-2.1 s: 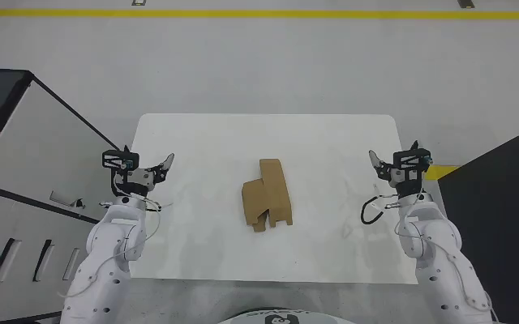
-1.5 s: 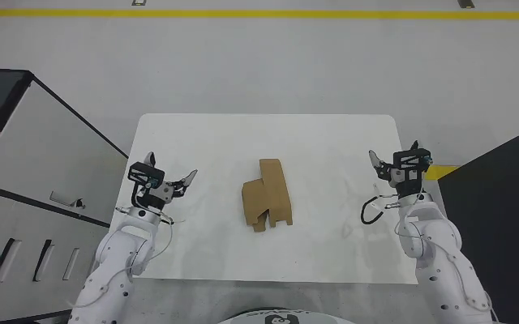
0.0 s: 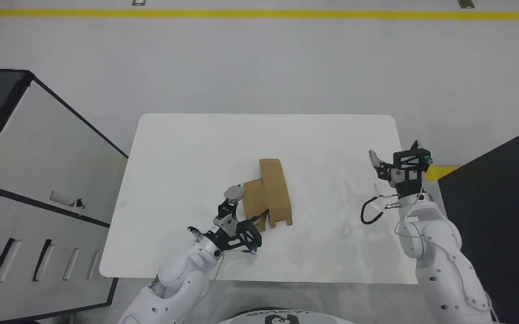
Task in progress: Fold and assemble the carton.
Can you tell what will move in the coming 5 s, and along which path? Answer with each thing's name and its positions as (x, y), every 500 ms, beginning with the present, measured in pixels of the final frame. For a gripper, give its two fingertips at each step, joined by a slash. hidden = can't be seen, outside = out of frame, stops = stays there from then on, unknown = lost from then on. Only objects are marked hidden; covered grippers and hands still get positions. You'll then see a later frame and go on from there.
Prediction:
robot's left gripper: (237, 184)/(259, 218) (249, 191)/(265, 224) (258, 197)/(271, 230) (253, 195)/(266, 226) (254, 197)/(265, 222) (258, 200)/(265, 217) (258, 202)/(265, 222) (255, 204)/(262, 220) (253, 202)/(259, 214) (253, 200)/(258, 207) (254, 197)/(254, 197)

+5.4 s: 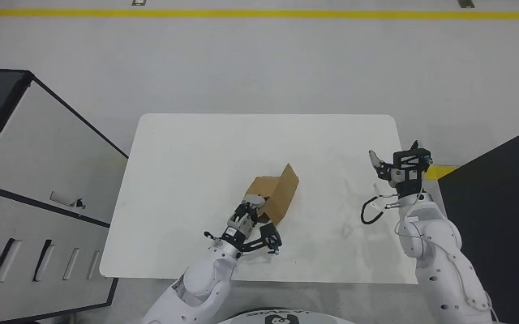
brown cardboard carton: (272, 196) (281, 199) (289, 196) (295, 194) (292, 184) (288, 173) (283, 161) (264, 156) (245, 151) (252, 152) (256, 152)
robot's left gripper: (260, 195)/(260, 195) (269, 199)/(269, 199) (268, 194)/(268, 195) (265, 193)/(266, 193) (264, 192)/(264, 193) (255, 185)/(255, 185) (245, 175)/(246, 176) (239, 170)/(239, 170) (231, 162)/(232, 162) (239, 164)/(239, 164) (239, 163)/(239, 163)

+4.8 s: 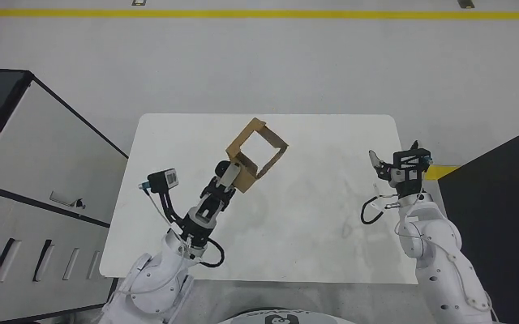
brown cardboard carton: (255, 153) (256, 151) (251, 143) (248, 142) (247, 140) (245, 139) (244, 138) (245, 138) (246, 138) stops
robot's left gripper: (238, 163)/(238, 163) (238, 162)/(238, 162) (233, 158)/(233, 158) (230, 157)/(229, 156) (232, 154)/(232, 154) (229, 149)/(229, 149) (230, 145)/(229, 145) (231, 145)/(231, 144) stops
robot's right gripper: (367, 153)/(420, 145) (367, 153)/(420, 145) (367, 153)/(420, 145) (367, 153)/(420, 145) (367, 153)/(420, 145) (364, 152)/(417, 142) (339, 174)/(379, 132) (331, 196)/(353, 151) (319, 202)/(328, 166) (347, 181)/(317, 169) (353, 159)/(310, 174)

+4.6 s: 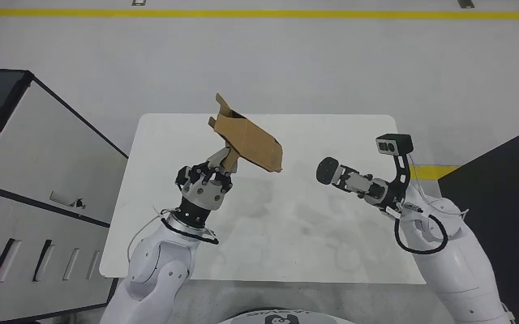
brown cardboard carton: (246, 139) (249, 141) (253, 143) (256, 146) (257, 145) (259, 145) (259, 146) (259, 145) (262, 144) (271, 149) (279, 161)
robot's left gripper: (231, 147)/(230, 147) (235, 149)/(234, 149) (238, 152)/(238, 152) (239, 154)/(239, 153) (241, 154)/(241, 154) (243, 153)/(242, 152) (244, 153)/(244, 153) (244, 153)/(243, 153) (243, 153)/(243, 153) (256, 167)/(223, 140) (242, 168)/(192, 134)
robot's right gripper: (347, 181)/(317, 169) (353, 154)/(309, 176) (346, 148)/(303, 183) (349, 123)/(299, 174) (328, 121)/(285, 171) (316, 123)/(278, 162) (308, 135)/(275, 160) (293, 144)/(272, 157) (282, 147)/(272, 153) (280, 148)/(280, 149) (289, 164)/(289, 164)

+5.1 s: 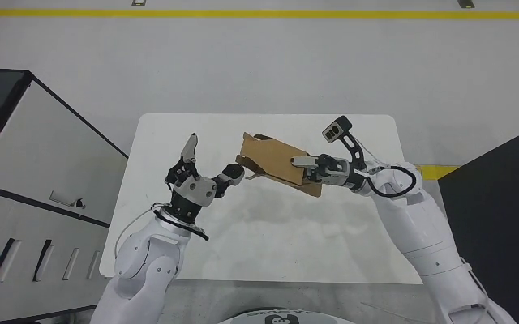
brown cardboard carton: (281, 164) (292, 170) (299, 175) (299, 179) (299, 181) (297, 187) (296, 192) (295, 197) (296, 202) (296, 207) (299, 207)
robot's left gripper: (242, 167)/(192, 134) (232, 169)/(188, 133) (219, 146)/(209, 138) (230, 154)/(230, 154) (234, 159)/(235, 159) (244, 168)/(245, 169) (262, 180)/(262, 180) (264, 179)/(264, 180) (268, 182)/(268, 182) (273, 182)/(273, 183) (275, 181)/(275, 182)
robot's right gripper: (289, 164)/(289, 164) (303, 172)/(303, 172) (307, 173)/(307, 173) (310, 178)/(310, 178) (312, 179)/(312, 179) (311, 182)/(311, 182) (305, 186)/(305, 186) (304, 199)/(304, 199) (303, 206)/(303, 206) (303, 209)/(303, 209) (305, 212)/(304, 212)

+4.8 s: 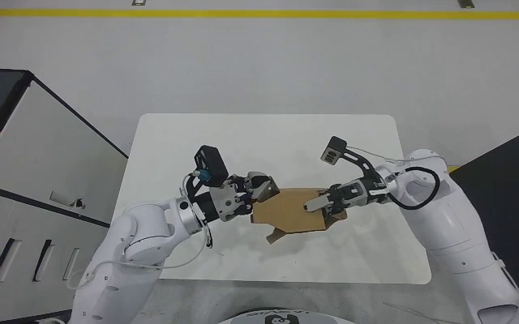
brown cardboard carton: (296, 211) (304, 202) (308, 197) (310, 189) (309, 173) (311, 172) (310, 172) (307, 172) (306, 169) (304, 173) (304, 175)
robot's left gripper: (272, 180)/(272, 181) (265, 169)/(265, 169) (264, 168)/(264, 169) (264, 168)/(264, 169) (264, 168)/(264, 169) (274, 173)/(275, 174) (284, 185)/(285, 185) (285, 189)/(286, 189) (281, 184)/(281, 185) (285, 192)/(286, 192) (287, 192)/(287, 193)
robot's right gripper: (304, 211)/(304, 211) (315, 202)/(314, 202) (320, 196)/(320, 196) (322, 191)/(321, 191) (323, 172)/(323, 172) (326, 172)/(325, 172) (319, 167)/(319, 167) (314, 165)/(314, 166) (312, 162)/(312, 162) (309, 163)/(309, 163) (307, 169)/(307, 170)

